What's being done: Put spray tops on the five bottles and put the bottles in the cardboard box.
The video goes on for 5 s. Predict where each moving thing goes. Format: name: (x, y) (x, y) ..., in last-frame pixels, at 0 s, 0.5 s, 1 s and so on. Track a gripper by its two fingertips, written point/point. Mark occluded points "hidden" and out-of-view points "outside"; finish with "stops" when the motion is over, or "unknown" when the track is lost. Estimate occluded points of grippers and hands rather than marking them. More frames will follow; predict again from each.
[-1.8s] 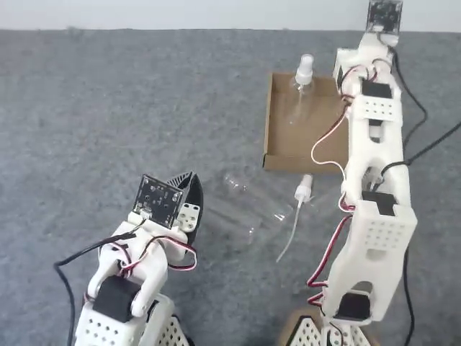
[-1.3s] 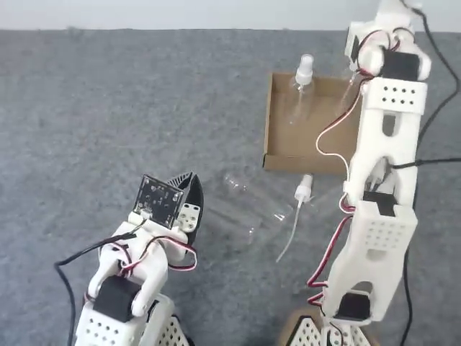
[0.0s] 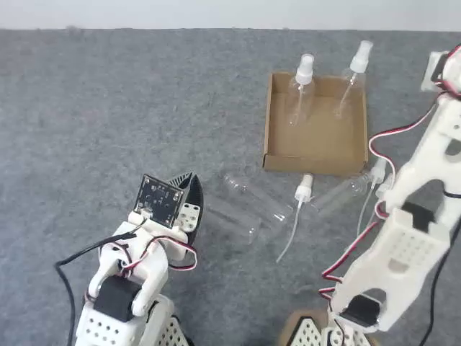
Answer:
white spray top with tube: (377, 204) (377, 204) (377, 204) (379, 204) (370, 203) (317, 201) (265, 193) (227, 171) (221, 164) (228, 168) (230, 170)
white spray top with tube: (372, 189) (372, 189) (372, 189) (366, 188) (362, 187) stops
left gripper: (192, 172)/(196, 174) (193, 172)/(197, 174) (194, 174)/(197, 175) (194, 173)/(198, 175) (188, 171)/(193, 173) (157, 163)/(162, 165) (132, 157)/(137, 158) (133, 157)/(138, 158) (138, 158)/(143, 159) stops
right gripper: (439, 90)/(460, 97) (402, 167)/(425, 174) (385, 182)/(406, 187) (382, 182)/(398, 187) (367, 181)/(379, 184) (307, 177)/(319, 176) (250, 170)/(262, 164) (214, 151)/(226, 146) (212, 147)/(224, 145) (215, 150)/(229, 147) (216, 144)/(237, 139)

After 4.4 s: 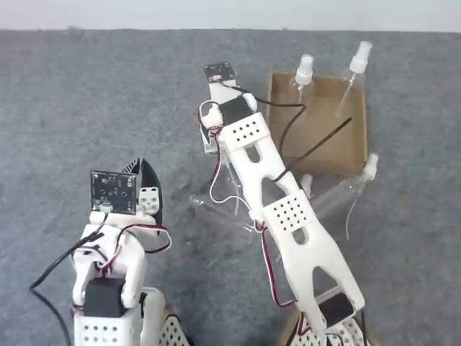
clear plastic bottle: (335, 197) (335, 197) (335, 197) (335, 197) (334, 197) (333, 199) (332, 200) (331, 202) (329, 204) (329, 205) (318, 210)
right gripper: (215, 151)/(228, 149) (212, 146)/(233, 141) (230, 137)/(252, 130) (348, 152)/(368, 154) (389, 162)/(408, 168) (380, 168)/(397, 173) (371, 174)/(385, 179) (363, 183)/(376, 186) (357, 193)/(367, 194) (349, 194)/(360, 195) (337, 196)/(347, 197)

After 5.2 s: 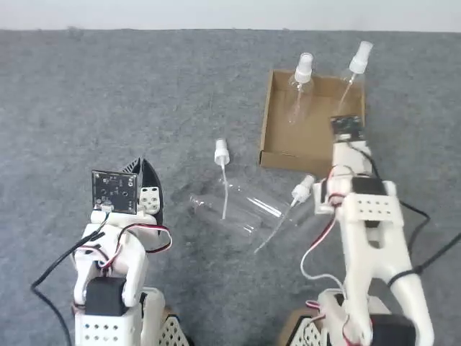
white spray top with tube: hidden (359, 187) (359, 187) (364, 185) (381, 182) (381, 182) hidden hidden hidden hidden hidden
right gripper: (331, 197)/(341, 197) (336, 209)/(346, 208) (362, 195)/(372, 194) (370, 197)/(380, 197) (416, 221)/(425, 223) (407, 194)/(419, 195) (384, 180)/(400, 176) (369, 173)/(387, 167) (372, 173)/(388, 168) (375, 173)/(388, 169) (346, 176)/(359, 173)

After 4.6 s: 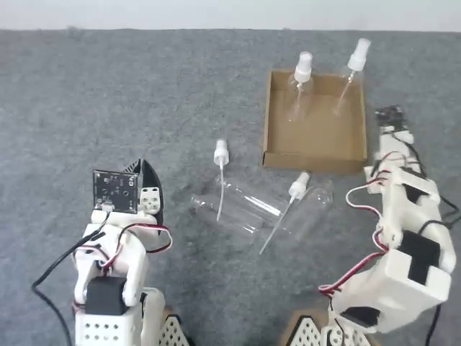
white spray top with tube: (222, 172) (223, 173) (224, 174) hidden (228, 174) stops
clear plastic bottle: (309, 212) (310, 213) (312, 213) (313, 213) (313, 213) (313, 213) (313, 213) (313, 213) hidden hidden (395, 205)
left gripper: (140, 159)/(145, 159) (144, 160)/(149, 160) (148, 161)/(153, 161) (145, 161)/(150, 161) (145, 161)/(149, 161) (145, 161)/(149, 161) (145, 161)/(149, 161) (145, 161)/(149, 161) (143, 160)/(147, 161) (153, 160)/(162, 161) (180, 160)/(200, 161)
right gripper: (376, 173)/(388, 169) (339, 177)/(352, 174) (301, 181)/(315, 179) (222, 167)/(234, 162) (200, 168)/(214, 163) (254, 165)/(272, 161) (309, 171)/(332, 169) (308, 196)/(333, 201) (331, 201)/(353, 208) (364, 205)/(385, 202) (384, 210)/(406, 198)

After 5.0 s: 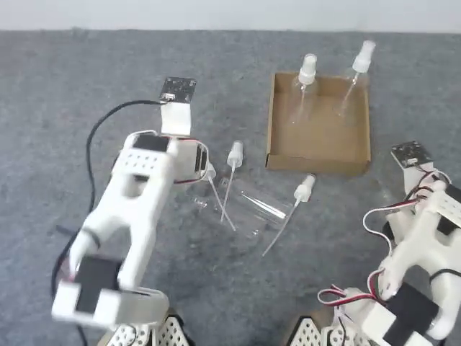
white spray top with tube: (213, 185) (213, 189) (195, 196) hidden hidden hidden hidden (153, 198) hidden hidden hidden
left gripper: (180, 160)/(200, 161) (192, 166)/(211, 164) (193, 171)/(205, 172) (181, 181)/(192, 183) (170, 188)/(180, 191) (163, 182)/(174, 185) (157, 176)/(168, 180) (155, 175)/(166, 178) (166, 192)/(176, 195) (169, 191)/(180, 194) (166, 179)/(178, 182)
right gripper: (384, 210)/(406, 198) (384, 210)/(406, 198) (384, 210)/(406, 198) (384, 210)/(406, 198) (384, 210)/(406, 198) (384, 210)/(406, 198) (384, 210)/(406, 198) (382, 207)/(404, 196) (374, 192)/(396, 182) (368, 182)/(391, 173) (364, 176)/(387, 168)

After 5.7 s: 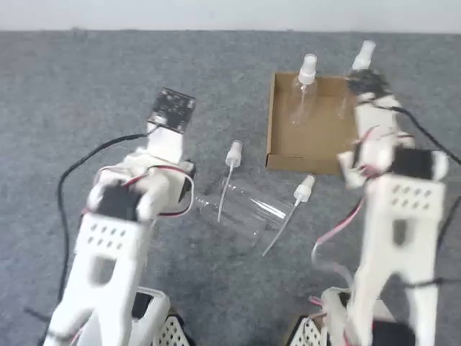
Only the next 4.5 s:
white spray top with tube: hidden (132, 149) (130, 133) (150, 135) (170, 150) (190, 175) (198, 185) (203, 190) (206, 196) (215, 205)
clear plastic bottle: hidden hidden hidden (214, 216) (217, 219) (220, 215) (220, 215) (219, 214) (221, 216) (228, 222)
left gripper: (163, 162)/(176, 166) (119, 115)/(140, 114) (105, 91)/(132, 83) (129, 90)/(153, 83) (151, 110)/(173, 105) (173, 141)/(197, 139) (175, 144)/(203, 147) (161, 132)/(190, 135) (166, 140)/(193, 144) (180, 153)/(204, 159)
right gripper: (358, 167)/(382, 160) (233, 199)/(253, 181) (197, 211)/(217, 190) (182, 216)/(203, 187) (186, 221)/(207, 194) (187, 214)/(204, 183) (186, 209)/(207, 180) (182, 203)/(207, 180) (184, 207)/(207, 182) (189, 216)/(210, 184)

